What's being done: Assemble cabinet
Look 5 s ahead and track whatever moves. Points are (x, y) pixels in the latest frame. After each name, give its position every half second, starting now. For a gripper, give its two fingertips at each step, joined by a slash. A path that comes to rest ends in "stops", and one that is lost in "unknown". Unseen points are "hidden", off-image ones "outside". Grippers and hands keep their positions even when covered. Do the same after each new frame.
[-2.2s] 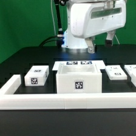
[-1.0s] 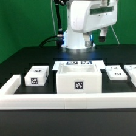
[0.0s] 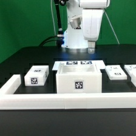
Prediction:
white cabinet body: (79, 79) (79, 79) (79, 79) (79, 79) (78, 78) (78, 78) (87, 80) (106, 84) (115, 85) (117, 85) (118, 85)
gripper: (92, 52)/(92, 47) (90, 56)/(88, 51) (87, 68)/(86, 62) (86, 74)/(86, 67) (86, 71)/(86, 70) (86, 71)/(86, 70) (89, 72)/(89, 72) (109, 76)/(109, 75) (121, 76)/(120, 76) (121, 77)/(120, 76) (123, 80)/(119, 73)

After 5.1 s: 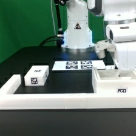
white cabinet door: hidden hidden (135, 72) (135, 72) (135, 72) (135, 72) (135, 72) (135, 72) (135, 70) (127, 62) (122, 60)
gripper: (123, 81)/(118, 73) (123, 80)/(118, 73) (126, 62)/(122, 56) outside/(132, 55) outside/(132, 57) outside/(133, 64) outside/(135, 67) outside outside (128, 56)/(127, 55) (121, 56)/(121, 56)

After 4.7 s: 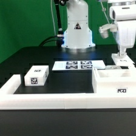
white cabinet door: (123, 60) (121, 60) (120, 60) (119, 61) (121, 62) (123, 67) (125, 69) (127, 74) stops
gripper: (123, 56)/(123, 55) (120, 56)/(120, 56) (120, 57)/(120, 56) (118, 56)/(118, 56) (120, 57)/(120, 57) (122, 62)/(122, 62) (123, 64)/(123, 63) (127, 70)/(126, 69) (127, 70)/(126, 69) (132, 60)/(129, 56) (130, 59)/(127, 53)

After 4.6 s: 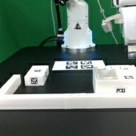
white cabinet door: (116, 72) (116, 72) (116, 72) (116, 72) (116, 72) (116, 72) (116, 72) (116, 72) (117, 73) (117, 71) (114, 65)
gripper: (132, 58)/(129, 53) (128, 58)/(125, 52) (122, 57)/(120, 52) (121, 60)/(119, 54) (118, 63)/(116, 58) (116, 72)/(114, 66) (117, 73)/(116, 67) (117, 71)/(116, 69) (116, 70)/(116, 69) (116, 70)/(116, 69) (116, 61)/(116, 60)

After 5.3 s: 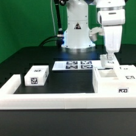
white cabinet door: (110, 61) (106, 61) (102, 61) (98, 62) (96, 62) (105, 60) (105, 60) (105, 60) (105, 60) (105, 60) (104, 61)
gripper: (111, 59)/(111, 58) (107, 58)/(107, 57) (106, 58)/(106, 57) (103, 56)/(103, 56) (96, 60)/(96, 59) (105, 58)/(105, 57) (105, 57)/(105, 56) (105, 58)/(105, 57) (106, 58)/(105, 57) (106, 57)/(105, 57) (104, 58)/(103, 58)

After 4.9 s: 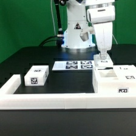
white cabinet door: (103, 61) (104, 62) (105, 63) (105, 64) (106, 66) (108, 69) (108, 71) (109, 74) stops
gripper: (104, 58)/(104, 57) (104, 59)/(104, 58) (105, 60)/(105, 60) (105, 61)/(105, 61) (107, 62)/(107, 61) (107, 65)/(107, 65) (107, 67)/(107, 66) (109, 72)/(109, 71) (109, 73)/(109, 72) (112, 64)/(109, 59) (112, 64)/(109, 58)

